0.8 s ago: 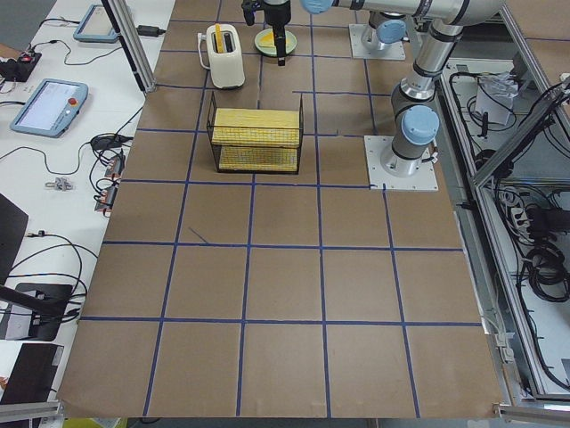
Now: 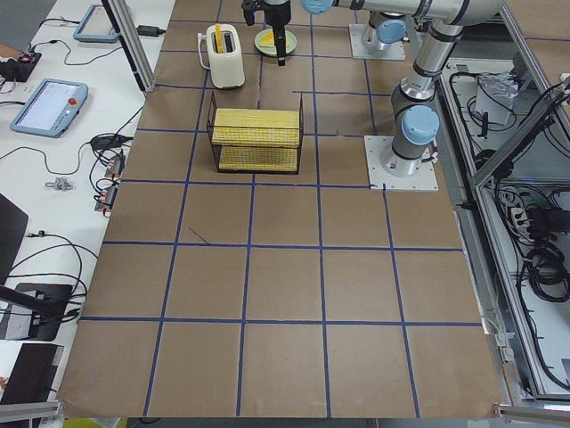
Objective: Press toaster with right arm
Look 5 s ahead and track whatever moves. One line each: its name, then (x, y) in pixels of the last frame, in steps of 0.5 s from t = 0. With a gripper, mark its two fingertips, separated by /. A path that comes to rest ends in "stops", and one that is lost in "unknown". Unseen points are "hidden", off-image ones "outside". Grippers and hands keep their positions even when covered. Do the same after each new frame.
left gripper: outside outside outside outside (224, 12)/(226, 12) (222, 17)/(223, 17) (219, 22)/(221, 22) (218, 26)/(220, 26) (218, 29)/(220, 29) stops

